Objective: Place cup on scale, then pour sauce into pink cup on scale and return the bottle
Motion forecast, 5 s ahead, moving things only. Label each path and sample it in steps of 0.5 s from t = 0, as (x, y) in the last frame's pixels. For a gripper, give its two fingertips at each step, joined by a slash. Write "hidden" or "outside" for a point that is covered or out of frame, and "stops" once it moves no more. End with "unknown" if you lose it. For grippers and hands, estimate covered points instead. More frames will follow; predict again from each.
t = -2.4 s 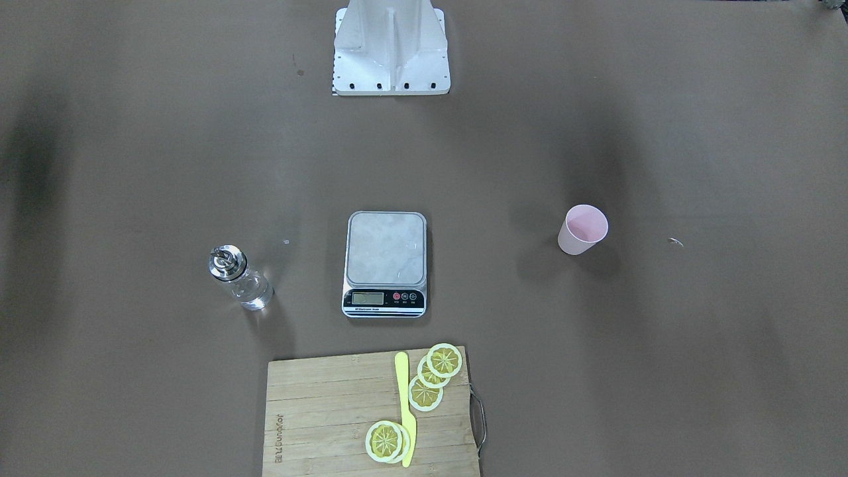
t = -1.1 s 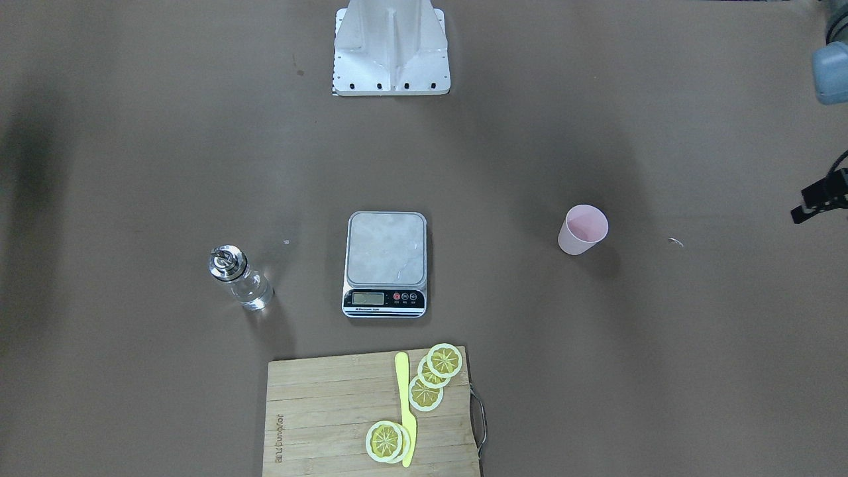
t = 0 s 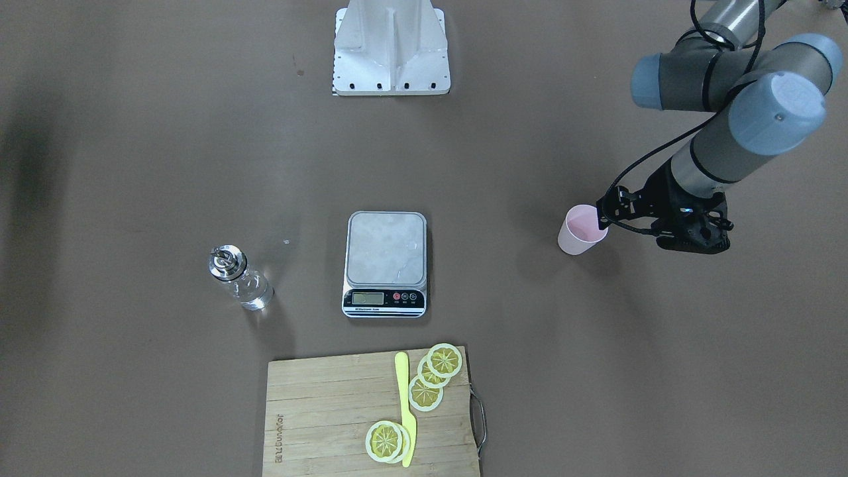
pink cup: (582, 229) (582, 229) (581, 229) (579, 228) (566, 226) (525, 220) (485, 214) (426, 206) (378, 206) (368, 220) (375, 226)
robot's left gripper: (650, 230)/(603, 224) (637, 230)/(591, 224) (623, 228)/(587, 223) (609, 228)/(589, 225) (595, 227)/(593, 227) (577, 219)/(576, 219) (520, 207)/(518, 207) (438, 195)/(436, 195) (393, 205)/(391, 205) (392, 214)/(390, 214) (399, 220)/(397, 220)

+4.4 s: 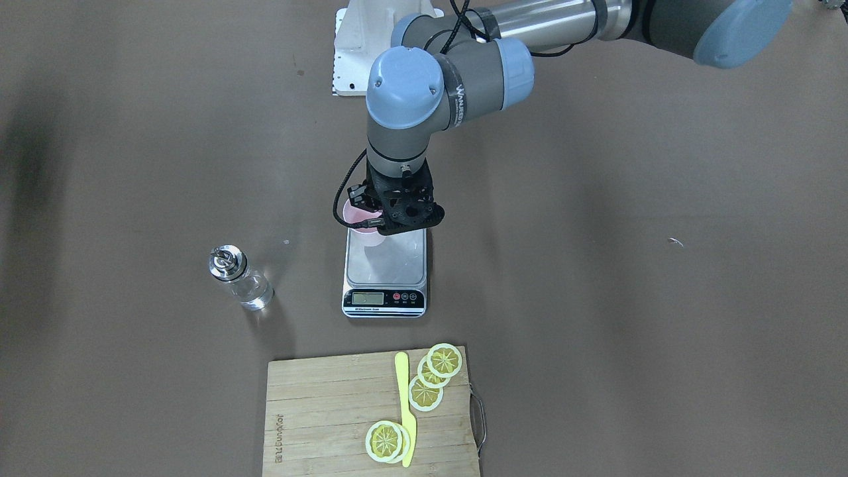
robot's left gripper: (390, 212)/(389, 212) (398, 219)/(397, 219) (399, 222)/(397, 222) (422, 217)/(387, 220) (490, 196)/(437, 196) (579, 199)/(523, 193) (613, 205)/(556, 199) (624, 207)/(568, 202) (625, 208)/(569, 204) stops
robot's right gripper: outside outside outside outside outside outside outside (90, 189)/(30, 223) (155, 190)/(103, 223) (203, 186)/(156, 218) (236, 190)/(190, 219)

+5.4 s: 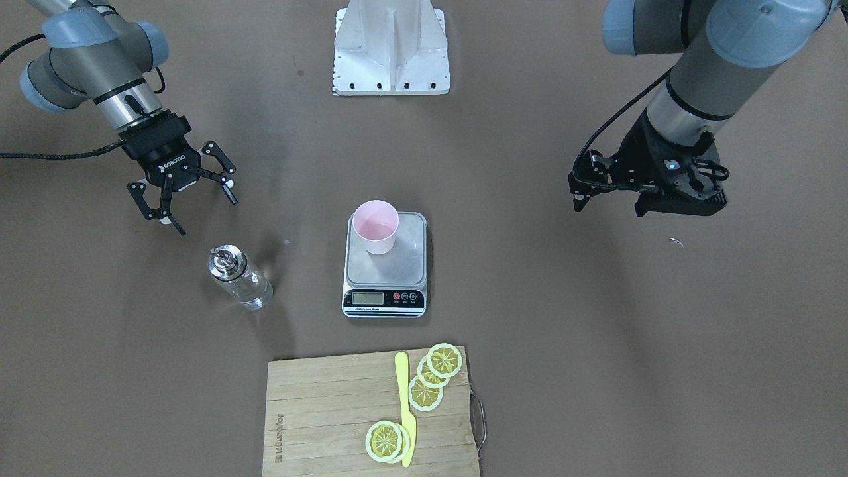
robot's right gripper: (234, 204)/(186, 231) (241, 225)/(191, 250) (254, 230)/(205, 255) (251, 237)/(203, 262) (254, 237)/(207, 263) (255, 240)/(208, 267) (258, 246)/(210, 273) (262, 251)/(214, 277) (260, 261)/(211, 286) (265, 266)/(216, 290) (264, 268)/(215, 292)

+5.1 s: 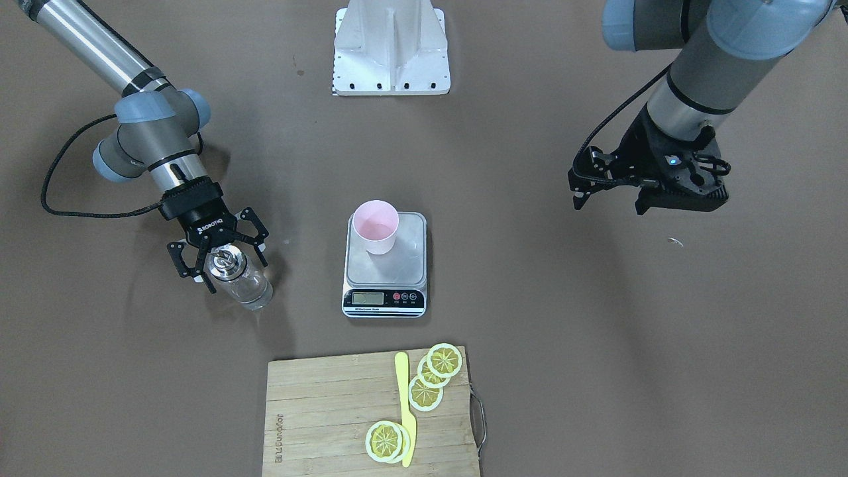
clear glass bottle with metal spout: (241, 278) (241, 278) (241, 278) (241, 278) (241, 278) (241, 278) (242, 279) (244, 280) (240, 283) (230, 268) (219, 246)
robot's left gripper: (635, 210)/(578, 204) (635, 210)/(578, 204) (636, 210)/(579, 205) (636, 210)/(579, 205) (638, 211)/(581, 205) (640, 211)/(583, 205) (642, 210)/(585, 205) (644, 210)/(587, 205) (648, 211)/(590, 205) (693, 209)/(634, 199) (745, 212)/(685, 199)
robot's right gripper: (264, 268)/(215, 292) (269, 270)/(223, 295) (270, 274)/(225, 297) (271, 278)/(228, 300) (273, 280)/(230, 301) (266, 287)/(225, 306) (267, 290)/(231, 306) (271, 290)/(235, 306) (271, 292)/(235, 309) (248, 286)/(208, 303) (234, 261)/(192, 274)

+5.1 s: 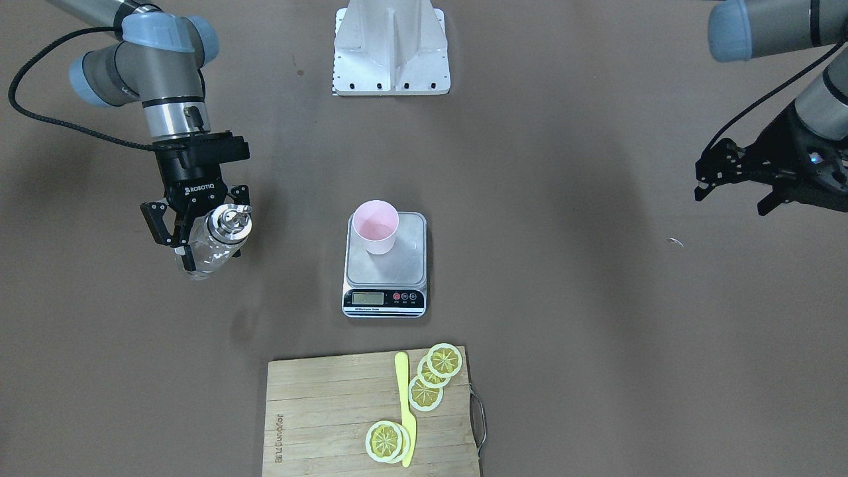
clear glass bottle with metal spout: (216, 241) (250, 221) (265, 216) (266, 222) (266, 228) (271, 229) (275, 231) (279, 229) (284, 222) (286, 214) (278, 200)
robot's left gripper: (756, 211)/(697, 197) (797, 218)/(741, 203) (806, 227)/(753, 212) (807, 228)/(755, 213) (809, 228)/(757, 213) (811, 228)/(759, 213) (812, 229)/(760, 214) (812, 229)/(760, 214) (815, 229)/(763, 215) (818, 232)/(764, 217) (822, 230)/(769, 214)
robot's right gripper: (233, 256)/(191, 268) (264, 232)/(231, 237) (267, 227)/(242, 231) (262, 232)/(242, 234) (256, 243)/(242, 245) (261, 244)/(250, 246) (260, 247)/(253, 249) (267, 244)/(261, 246) (270, 238)/(263, 239) (280, 231)/(265, 232) (284, 217)/(258, 221)

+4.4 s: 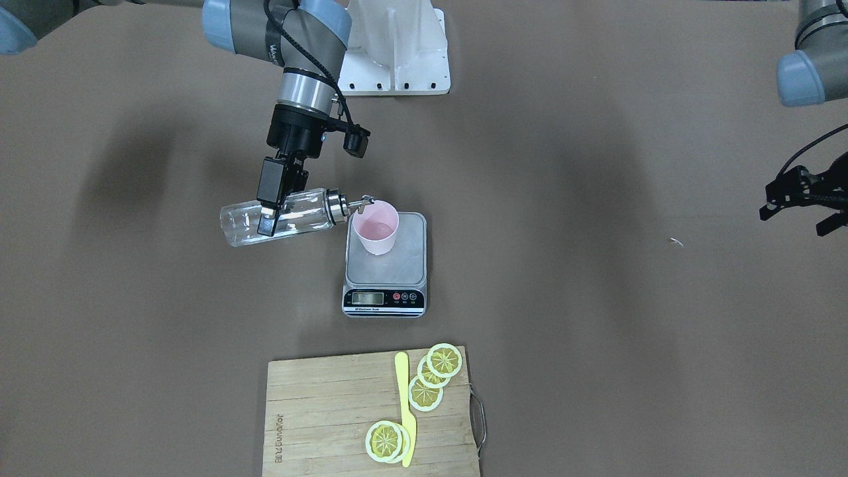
clear glass bottle with metal spout: (288, 216) (279, 202) (266, 191) (248, 197) (231, 220) (214, 244) (211, 254) (226, 248) (246, 237) stops
robot's right gripper: (278, 232)/(265, 233) (286, 220)/(262, 223) (278, 207)/(239, 214) (267, 208)/(219, 219) (249, 230)/(204, 245) (242, 257)/(201, 273) (238, 266)/(200, 283) (254, 258)/(218, 275) (274, 247)/(240, 263) stops

